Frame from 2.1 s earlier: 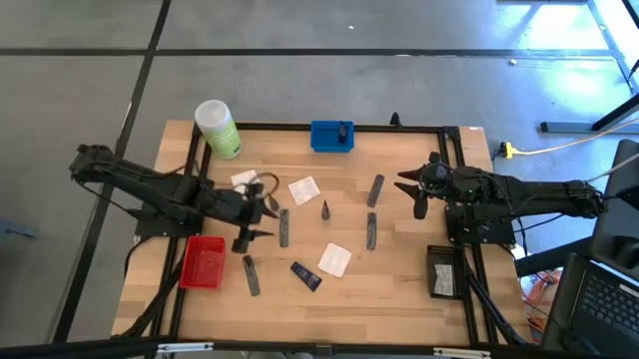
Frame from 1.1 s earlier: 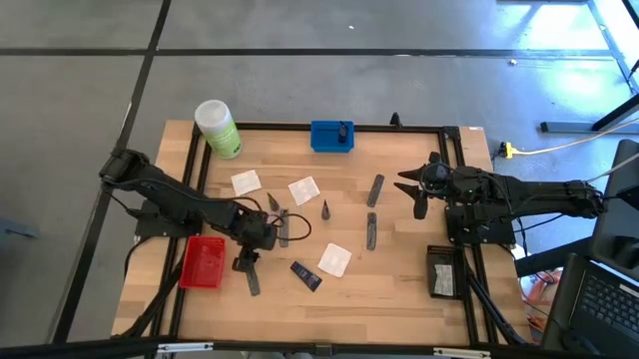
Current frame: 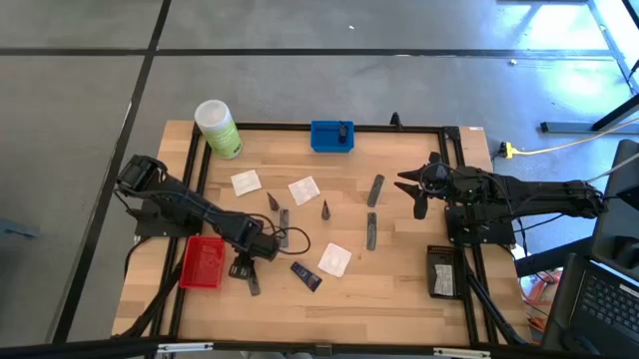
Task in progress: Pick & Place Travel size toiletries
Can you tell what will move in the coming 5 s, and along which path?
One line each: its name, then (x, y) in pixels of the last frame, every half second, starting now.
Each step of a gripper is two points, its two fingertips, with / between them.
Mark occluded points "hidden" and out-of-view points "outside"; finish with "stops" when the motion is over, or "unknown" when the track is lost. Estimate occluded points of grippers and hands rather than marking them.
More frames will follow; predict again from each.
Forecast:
long grey sachet: (251, 275) (252, 275) (257, 274) (260, 275) (263, 275) stops
robot's left gripper: (251, 252)/(247, 265) (247, 258)/(245, 264) (245, 261)/(244, 262) (251, 262)/(251, 262) (250, 264)/(250, 264) (246, 265)/(246, 265) (246, 265)/(246, 265) stops
robot's right gripper: (395, 183)/(398, 175) (394, 184)/(398, 174) (394, 184)/(398, 173) (395, 184)/(398, 174) (395, 183)/(398, 175) (394, 184)/(398, 174) (394, 184)/(399, 173) (384, 193)/(385, 181) (356, 226)/(356, 214) (326, 261)/(325, 253) (309, 271)/(308, 267)

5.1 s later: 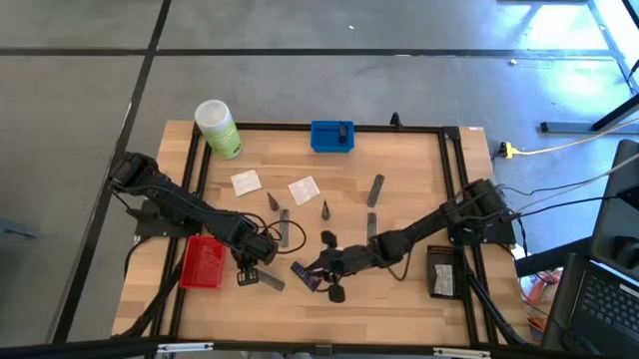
long grey sachet: (266, 278) (266, 278) (266, 278) (269, 279) (272, 281) (275, 282) (276, 283) (278, 284) (281, 291) (283, 313) (287, 318)
robot's left gripper: (251, 264)/(251, 264) (252, 264)/(252, 264) (252, 263)/(252, 263) (252, 264)/(252, 264) (258, 265)/(258, 265) (264, 265)/(264, 265) (269, 263)/(269, 263) (274, 265)/(274, 265) (278, 263)/(278, 263) (278, 263)/(278, 263) (275, 268)/(275, 268)
robot's right gripper: (304, 274)/(304, 270) (288, 285)/(288, 282) (282, 295)/(281, 283) (282, 289)/(283, 277) (285, 291)/(286, 280) (289, 298)/(288, 289) (290, 294)/(290, 289) (290, 296)/(290, 290) (288, 296)/(288, 289) (289, 293)/(289, 293) (295, 293)/(294, 292)

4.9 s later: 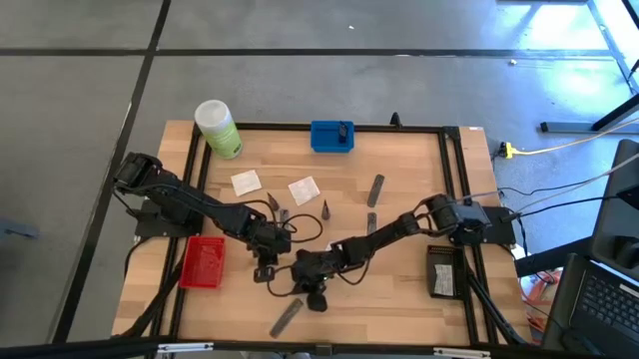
long grey sachet: (287, 318) (287, 318) (287, 318) (287, 318) (298, 320) (304, 320) (304, 321) (304, 307) (305, 288) (307, 270) (306, 271)
dark blue tube: hidden hidden hidden hidden hidden (310, 282) hidden hidden hidden (301, 259) (302, 259)
robot's left gripper: (277, 265)/(277, 265) (271, 288)/(271, 288) (271, 308)/(271, 308) (280, 297)/(280, 297) (281, 295)/(281, 295) (281, 300)/(281, 300) (285, 295)/(285, 295) (289, 289)/(289, 289) (288, 290)/(288, 290) (288, 291)/(288, 291) (290, 301)/(290, 301)
robot's right gripper: (293, 294)/(293, 293) (302, 287)/(302, 287) (298, 303)/(297, 303) (297, 304)/(297, 304) (309, 297)/(309, 297) (318, 289)/(318, 289) (306, 308)/(306, 308) (309, 302)/(309, 302) (317, 281)/(317, 281) (314, 261)/(314, 261) (312, 270)/(312, 270)

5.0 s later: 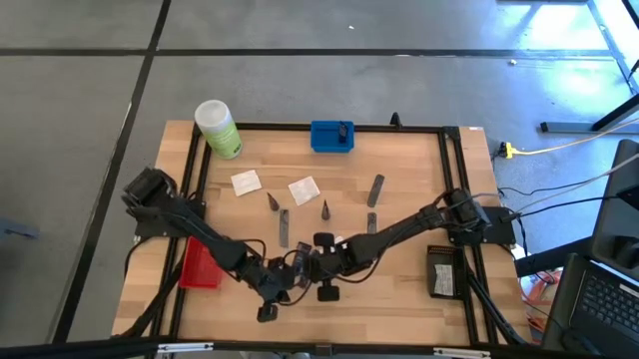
robot's right gripper: (312, 270)/(312, 270) (310, 262)/(310, 262) (314, 251)/(314, 251) (315, 253)/(315, 253) (313, 255)/(313, 255) (314, 250)/(314, 250) (312, 253)/(312, 253) (312, 253)/(312, 253) (312, 253)/(312, 253) (318, 251)/(318, 251) (321, 252)/(321, 252)

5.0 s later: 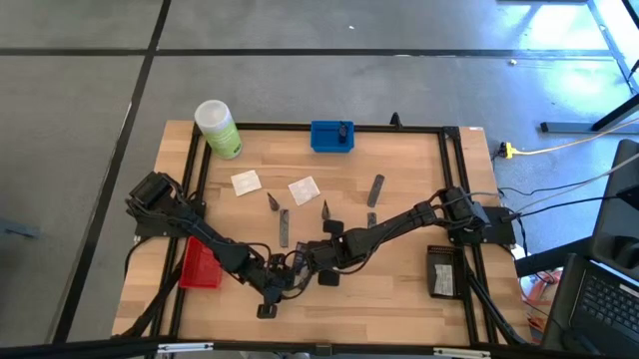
robot's left gripper: (289, 291)/(288, 299) (289, 291)/(288, 299) (289, 292)/(287, 299) (292, 291)/(292, 298) (297, 288)/(299, 294) (302, 294)/(305, 299) (301, 295)/(303, 301) (296, 297)/(299, 301) (292, 296)/(295, 301) (295, 292)/(298, 297) (298, 292)/(301, 297)

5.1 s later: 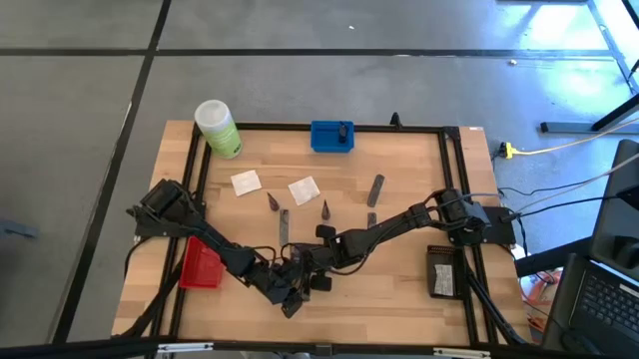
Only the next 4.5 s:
long grey sachet: (306, 280) (306, 280) (307, 280) (309, 279) (310, 279) (311, 279) (312, 279) (312, 280) (313, 285) (318, 291)
robot's right gripper: (312, 261)/(312, 261) (312, 261)/(312, 261) (321, 265)/(321, 260) (325, 273)/(325, 267) (326, 270)/(326, 265) (321, 266)/(321, 262) (323, 261)/(323, 261) (318, 264)/(318, 264) (322, 268)/(322, 268) (325, 278)/(325, 278)

